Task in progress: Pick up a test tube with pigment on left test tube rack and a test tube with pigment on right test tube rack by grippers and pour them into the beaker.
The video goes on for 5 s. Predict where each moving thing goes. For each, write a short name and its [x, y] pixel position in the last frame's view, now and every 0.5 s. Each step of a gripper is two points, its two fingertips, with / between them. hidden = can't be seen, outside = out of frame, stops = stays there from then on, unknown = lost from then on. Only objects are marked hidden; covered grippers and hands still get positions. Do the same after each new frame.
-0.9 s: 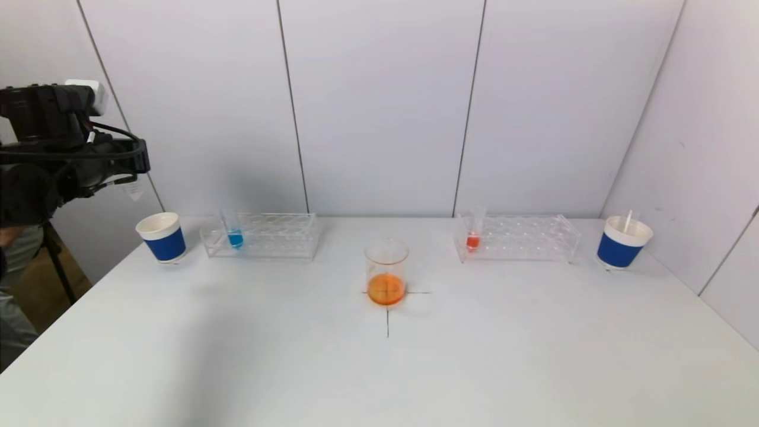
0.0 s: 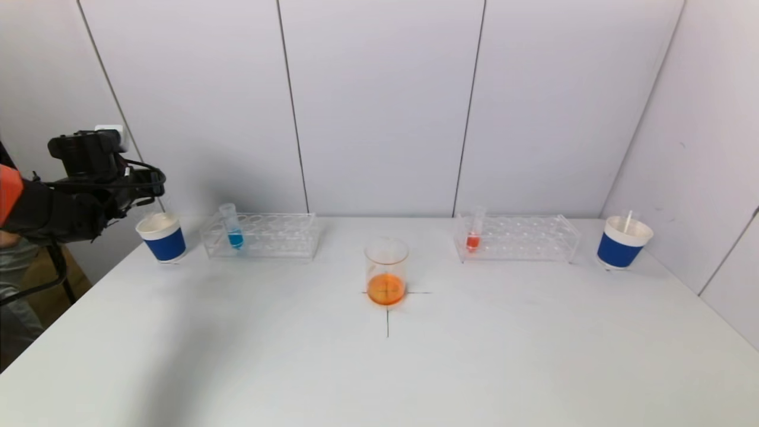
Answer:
clear empty test tube: [152, 198] [161, 211] [165, 222] [166, 228] stops
robot's left gripper: [133, 169]/[145, 168] [144, 184]/[155, 183] [146, 197]/[158, 196] [148, 201]/[159, 200] [147, 200]/[159, 199] [144, 200]/[162, 197] [129, 201]/[176, 195] [130, 197]/[180, 192] [148, 203]/[201, 200] [141, 217]/[202, 215] [69, 254]/[147, 252]

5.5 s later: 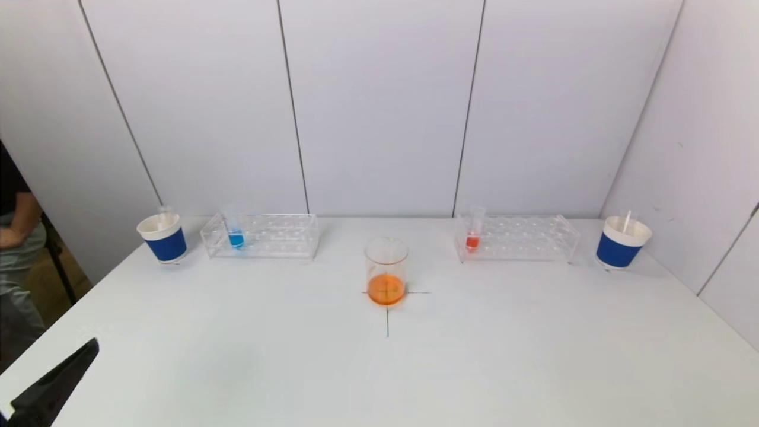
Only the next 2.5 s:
robot's left gripper: outside/[77, 339] outside outside outside outside outside

